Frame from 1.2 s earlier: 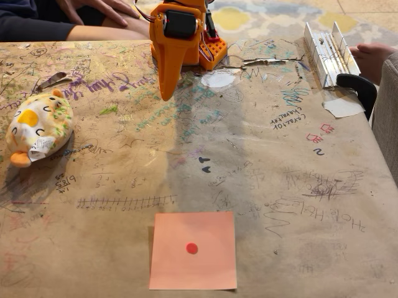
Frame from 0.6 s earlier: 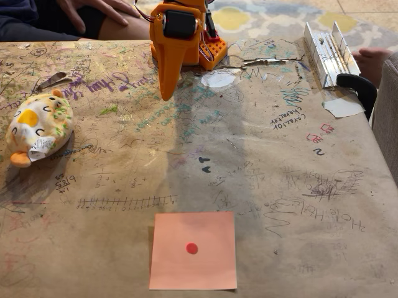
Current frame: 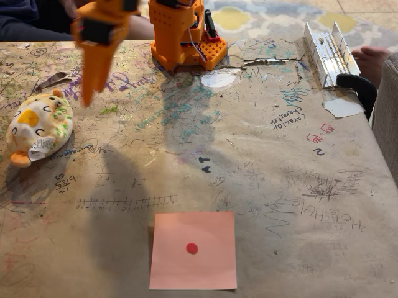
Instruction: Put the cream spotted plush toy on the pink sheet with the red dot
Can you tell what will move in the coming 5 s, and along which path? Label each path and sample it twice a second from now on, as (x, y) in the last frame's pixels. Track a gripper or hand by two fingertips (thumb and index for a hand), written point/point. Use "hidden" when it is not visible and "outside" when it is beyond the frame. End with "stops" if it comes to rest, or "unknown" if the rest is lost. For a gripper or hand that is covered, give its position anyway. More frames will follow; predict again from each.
cream spotted plush toy: (40, 127) (39, 128) (33, 127) (55, 110) (116, 70) (159, 27) (175, 13) (145, 104) (121, 212) stops
human hand: (78, 21)/(123, 17) (83, 30)/(127, 22) stops
gripper: (102, 94)/(91, 106) (68, 101)/(42, 131) (54, 108)/(30, 134) (66, 103)/(65, 104) (139, 52)/(139, 52) outside outside outside (146, 89)/(155, 94) (149, 106)/(149, 106) (179, 94)/(179, 94)

